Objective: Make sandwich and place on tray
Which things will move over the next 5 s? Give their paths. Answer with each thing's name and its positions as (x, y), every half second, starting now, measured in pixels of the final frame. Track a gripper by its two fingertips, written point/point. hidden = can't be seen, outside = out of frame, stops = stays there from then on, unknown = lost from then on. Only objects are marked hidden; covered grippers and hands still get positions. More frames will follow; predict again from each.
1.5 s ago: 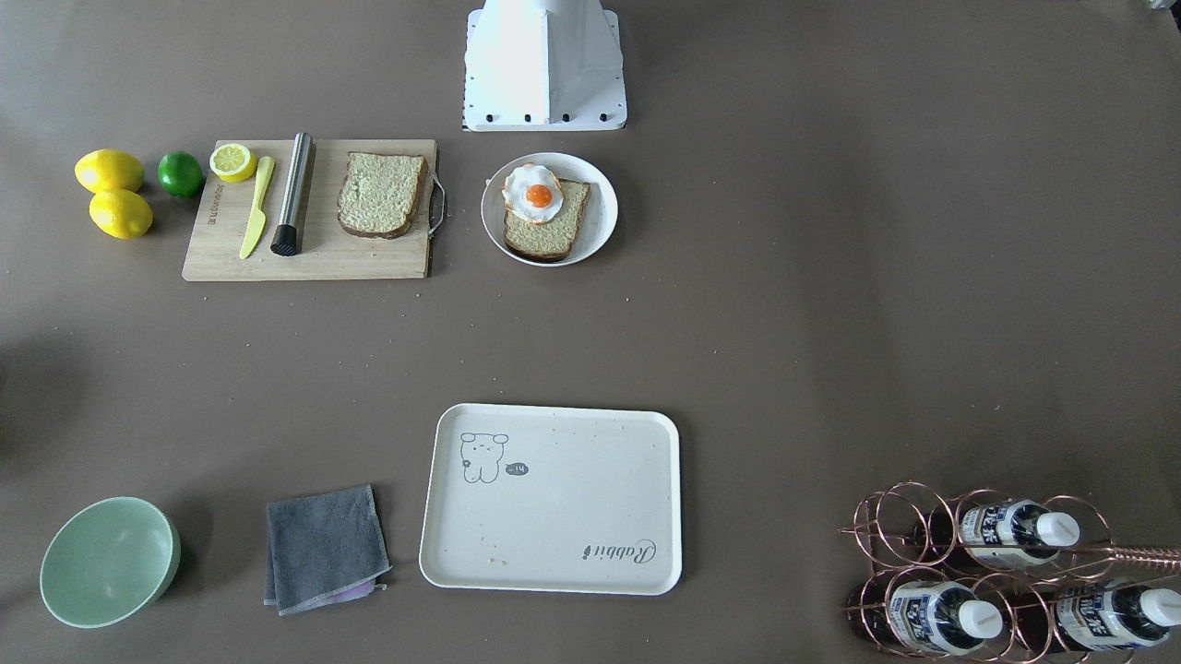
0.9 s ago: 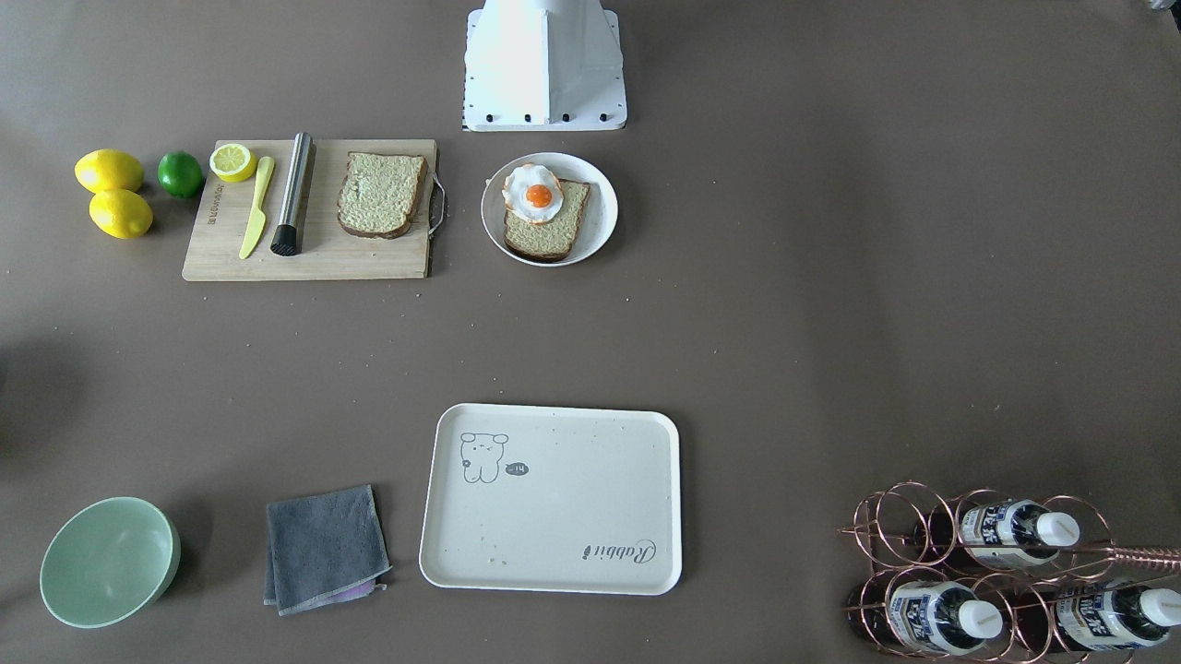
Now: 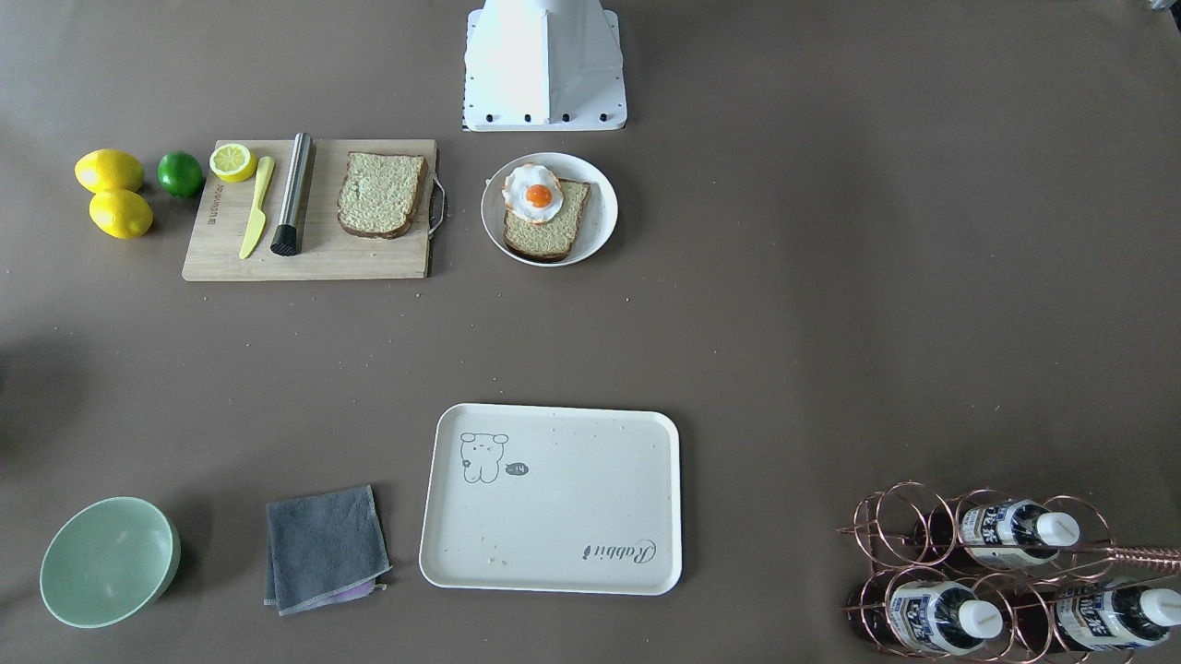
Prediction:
robot's left gripper: outside outside outside/(1116, 227) (1048, 275)/(983, 247) (902, 263)/(841, 246) (795, 254)/(738, 241) (764, 249)/(708, 236) stops
robot's right gripper: outside outside outside outside (118, 219)/(52, 229) (257, 212)/(197, 212) (336, 179)/(287, 180) (362, 160)/(326, 161) (367, 157)/(333, 158) (370, 162)/(338, 164) (377, 166)/(349, 167)

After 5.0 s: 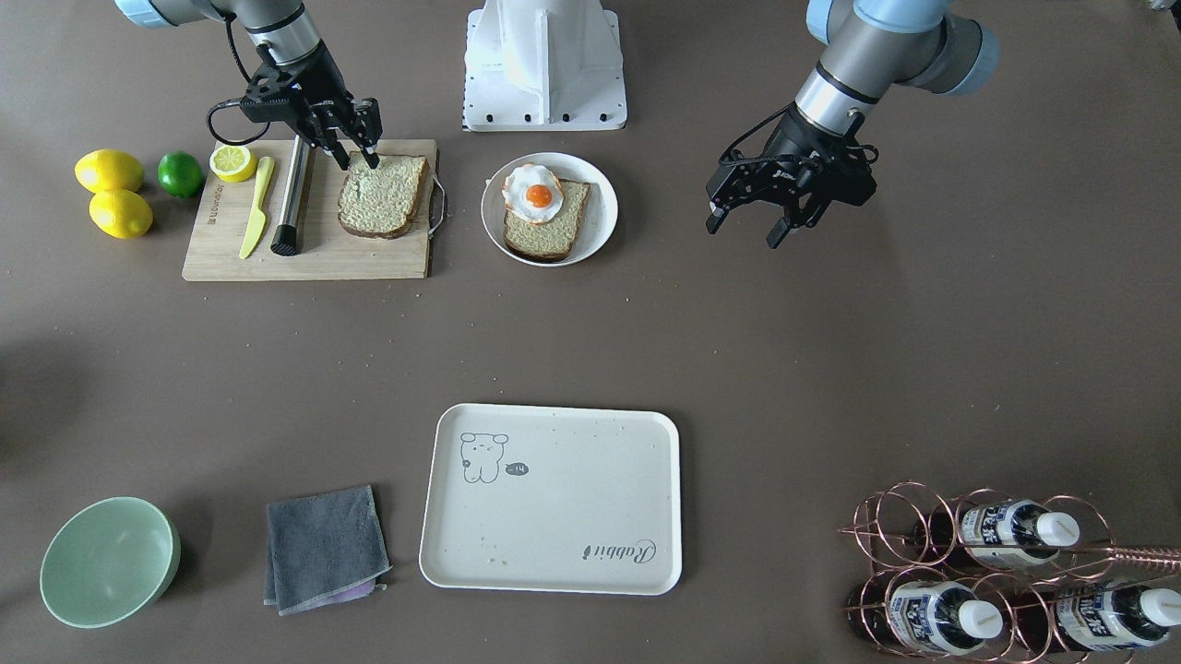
plain bread slice: (384, 194) (387, 196) (389, 199) (413, 197) (479, 185) (523, 189) (563, 196) (563, 198) (550, 199) stops
robot's left gripper: (762, 249)/(706, 236) (762, 249)/(705, 236) (759, 248)/(703, 235) (757, 249)/(700, 235) (758, 249)/(702, 235) (762, 249)/(706, 235) (761, 248)/(705, 235) (757, 248)/(701, 234) (756, 248)/(699, 233) (755, 248)/(699, 234) (737, 239)/(682, 227)
robot's right gripper: (377, 166)/(349, 168) (364, 168)/(364, 168) (361, 167)/(361, 167) (383, 162)/(383, 162) (458, 141)/(457, 141) (541, 136)/(541, 136) (550, 159)/(550, 159) (527, 171)/(527, 171) (513, 170)/(512, 170) (515, 169)/(502, 169) (464, 221)/(407, 218)

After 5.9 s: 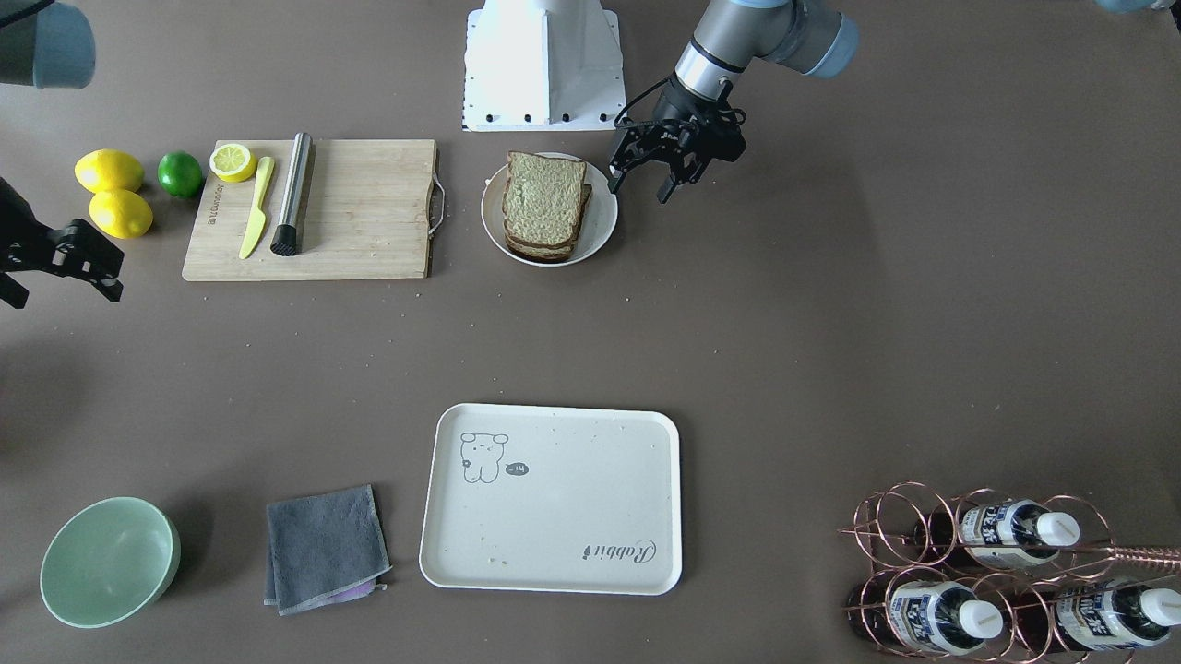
plain bread slice: (544, 201) (544, 201) (544, 201) (544, 205) (544, 211) (548, 236) (554, 277) (553, 359) (550, 453) (550, 511) (554, 511)
round white plate: (550, 210) (550, 210) (550, 210) (548, 211) (546, 212) (548, 234) (556, 275) (557, 355) (556, 447) (555, 504) (555, 505)
fried egg: hidden hidden hidden hidden (528, 197) (530, 218) (534, 257) (533, 336) (531, 428) (530, 483) (530, 483)
brown-crusted bread slice: (546, 218) (546, 218) (546, 218) (545, 219) (543, 221) (546, 244) (552, 284) hidden hidden hidden hidden
robot's left gripper: (654, 205)/(607, 196) (631, 214)/(600, 209) (628, 218)/(600, 214) (619, 220)/(601, 217) (608, 218)/(607, 218) (609, 228)/(608, 228) (627, 270)/(625, 270) (632, 371)/(630, 371) (639, 477)/(637, 477) (633, 494)/(630, 494) (672, 462)/(613, 457)
robot's right gripper: (117, 294)/(31, 300) (9, 269)/outside outside outside outside outside outside outside stops

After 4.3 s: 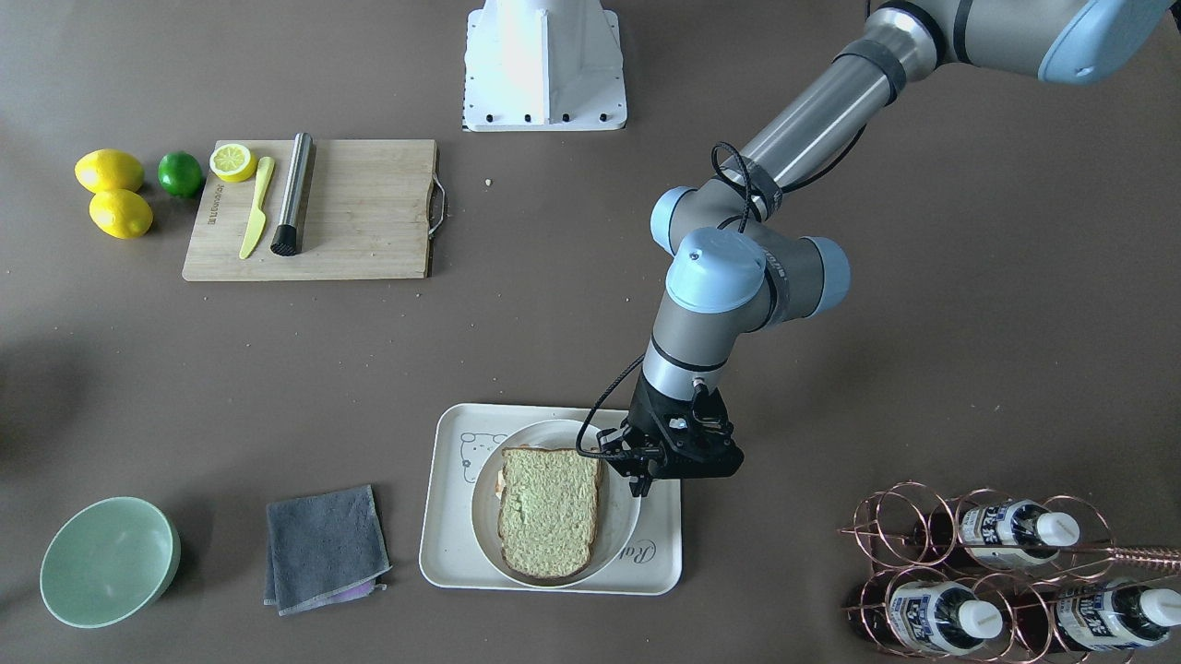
robot's left gripper: (636, 494)/(634, 494) (654, 482)/(612, 480) (705, 415)/(637, 406) (842, 311)/(775, 298) (1056, 266)/(983, 247) outside/(1159, 223) outside outside stops

